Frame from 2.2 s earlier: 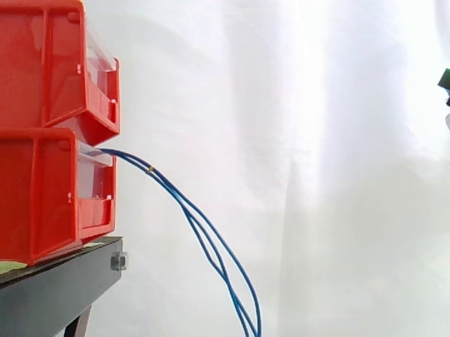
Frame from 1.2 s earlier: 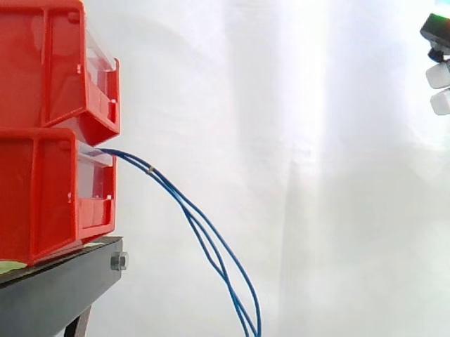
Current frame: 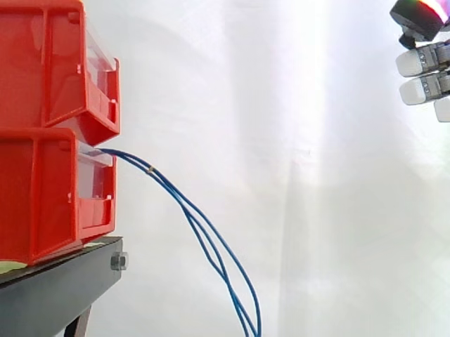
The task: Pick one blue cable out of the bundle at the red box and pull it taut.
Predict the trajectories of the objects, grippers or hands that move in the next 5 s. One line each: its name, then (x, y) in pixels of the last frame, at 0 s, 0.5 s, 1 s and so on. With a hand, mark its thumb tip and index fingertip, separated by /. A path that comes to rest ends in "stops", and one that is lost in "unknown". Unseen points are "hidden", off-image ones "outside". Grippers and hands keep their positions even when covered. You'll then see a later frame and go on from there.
five-fingered robot hand: (449, 0)/(408, 0) (449, 0)/(389, 0) (439, 0)/(353, 3) (426, 8)/(316, 75) (389, 26)/(287, 111) (350, 63)/(256, 139) (312, 105)/(224, 167) (281, 141)/(200, 190) (249, 163)/(172, 205) (214, 168)/(141, 209) (200, 158)/(132, 202)

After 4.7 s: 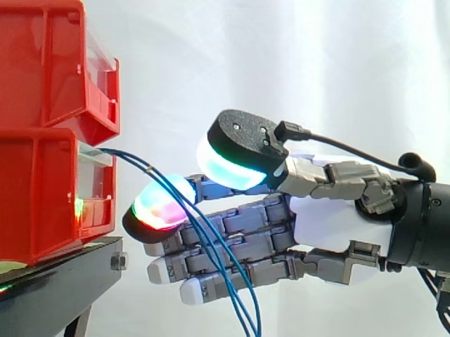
blue cable: (192, 222) (190, 220) (193, 220) (214, 212) (212, 212) (209, 213) (210, 213) (208, 215) (207, 214) (222, 203) (225, 200)
blue cable: (195, 220) (193, 218) (199, 216) (222, 208) (219, 209) (216, 210) (214, 211) (210, 213) (208, 214) (223, 202) (227, 200)
blue cable: (200, 213) (196, 215) (200, 214) (224, 205) (221, 206) (217, 209) (216, 210) (213, 212) (211, 213) (228, 206) (231, 205)
five-fingered robot hand: (208, 163)/(139, 205) (195, 155)/(127, 200) (185, 153)/(120, 197) (172, 154)/(127, 185) (168, 160)/(129, 185) (167, 160)/(132, 186) (167, 162)/(135, 186) (169, 169)/(138, 191) (171, 171)/(142, 193) (177, 154)/(149, 177) (184, 156)/(157, 179)

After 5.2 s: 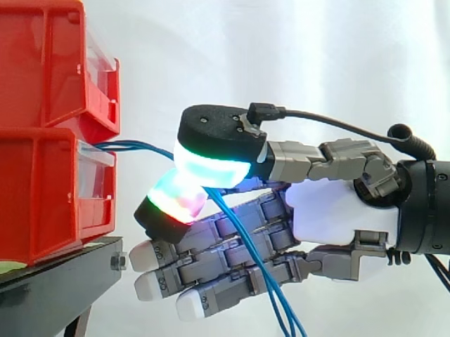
blue cable: (221, 202) (241, 186) (247, 182) (250, 175) (251, 168) (251, 168) (261, 168) (267, 166) (266, 167) (264, 169) (260, 170)
blue cable: (223, 202) (242, 186) (249, 182) (254, 176) (256, 171) (266, 172) (271, 173) (272, 168) (271, 168) (269, 169) (266, 170)
blue cable: (226, 206) (254, 199) (262, 197) (271, 194) (282, 189) (289, 186) (288, 184) (289, 183) (288, 183) stops
five-fingered robot hand: (186, 163)/(160, 185) (197, 141)/(173, 164) (202, 136)/(179, 159) (207, 129)/(185, 152) (212, 125)/(190, 147) (216, 132)/(194, 146) (220, 136)/(196, 148) (214, 114)/(198, 148) (213, 113)/(198, 148) (213, 119)/(198, 148) (214, 123)/(198, 149)

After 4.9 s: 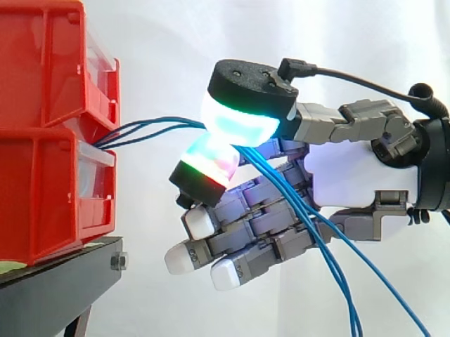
blue cable: (261, 170) (255, 172) (255, 176) (257, 173) (258, 173) (258, 174) (254, 176) (220, 190) (169, 214) (182, 215) (177, 216)
blue cable: (266, 170) (266, 171) (274, 174) (269, 172) (267, 172) stops
five-fingered robot hand: (214, 122)/(198, 149) (216, 130)/(198, 150) (224, 150)/(198, 151) (222, 113)/(197, 150) (213, 113)/(197, 151) (211, 124)/(197, 152) (213, 128)/(197, 152) (220, 135)/(197, 151) (226, 133)/(197, 151) (212, 111)/(197, 151) (211, 120)/(197, 150)

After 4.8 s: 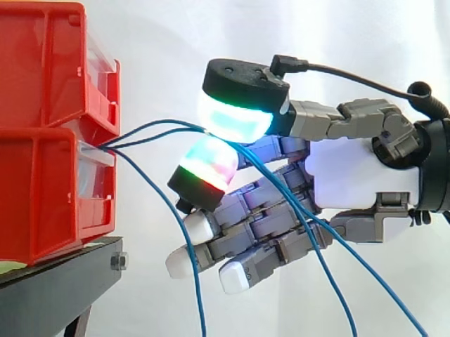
blue cable: (282, 188) (282, 187) (285, 187) (288, 187) (283, 187) (277, 188) (276, 188) (271, 189) (274, 189) stops
five-fingered robot hand: (210, 119)/(197, 151) (212, 121)/(197, 150) (215, 119)/(197, 149) (214, 115)/(197, 148) (212, 119)/(198, 151) (220, 129)/(201, 156) (218, 128)/(201, 157) (218, 137)/(203, 162) (222, 137)/(204, 162) (219, 133)/(205, 161) (217, 133)/(206, 161)

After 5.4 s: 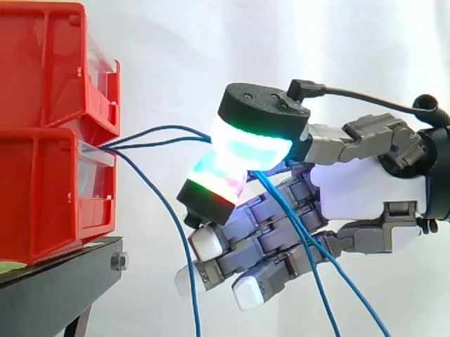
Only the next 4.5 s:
blue cable: (272, 189) (274, 188) (277, 189) stops
five-fingered robot hand: (223, 147)/(207, 164) (215, 110)/(207, 164) (214, 120)/(207, 165) (213, 131)/(207, 166) (215, 134)/(208, 165) (218, 135)/(208, 164) (221, 136)/(209, 162) (224, 132)/(209, 162) (220, 132)/(209, 163) (223, 139)/(210, 163)

